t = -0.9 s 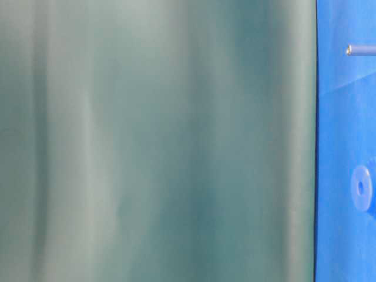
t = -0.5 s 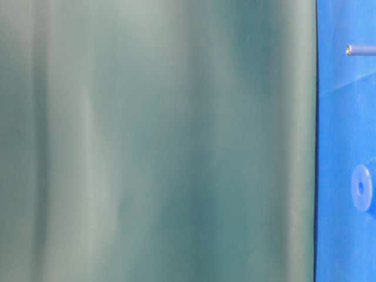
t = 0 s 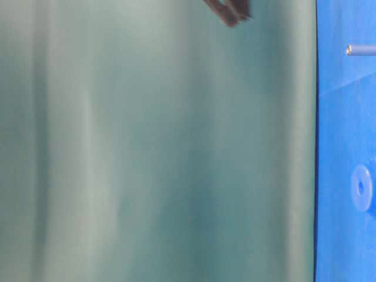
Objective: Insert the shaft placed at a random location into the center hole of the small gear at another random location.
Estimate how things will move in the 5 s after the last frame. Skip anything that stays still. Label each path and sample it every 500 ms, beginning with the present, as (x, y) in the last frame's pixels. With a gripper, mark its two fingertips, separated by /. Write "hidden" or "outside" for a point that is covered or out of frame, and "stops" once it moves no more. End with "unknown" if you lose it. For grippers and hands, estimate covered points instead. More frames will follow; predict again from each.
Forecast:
light blue shaft with metal tip: (370, 50) (370, 50) (370, 50) (369, 50) (326, 50) (312, 75) (313, 139) (314, 187) (337, 189) (356, 189) (375, 189)
black robot gripper: (233, 25)/(247, 18) (273, 37)/(283, 30) (314, 49)/(319, 42) (353, 60)/(353, 53) (307, 61)/(308, 55) (294, 87)/(295, 82) (296, 151)/(296, 146) (297, 200)/(297, 195) (318, 203)/(318, 197) (339, 201)/(339, 196) (359, 200)/(358, 195)

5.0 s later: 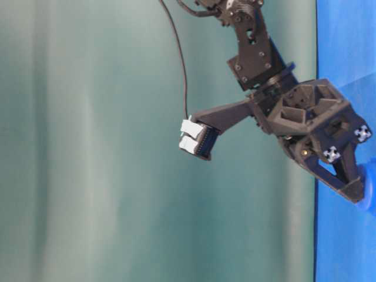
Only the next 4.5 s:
black robot gripper: (359, 200)/(358, 195) (359, 202)/(358, 196) (364, 206)/(353, 192) (323, 206)/(316, 192) (269, 202)/(269, 192) (247, 139)/(242, 135) (223, 79)/(224, 73) (207, 54)/(217, 42) stops

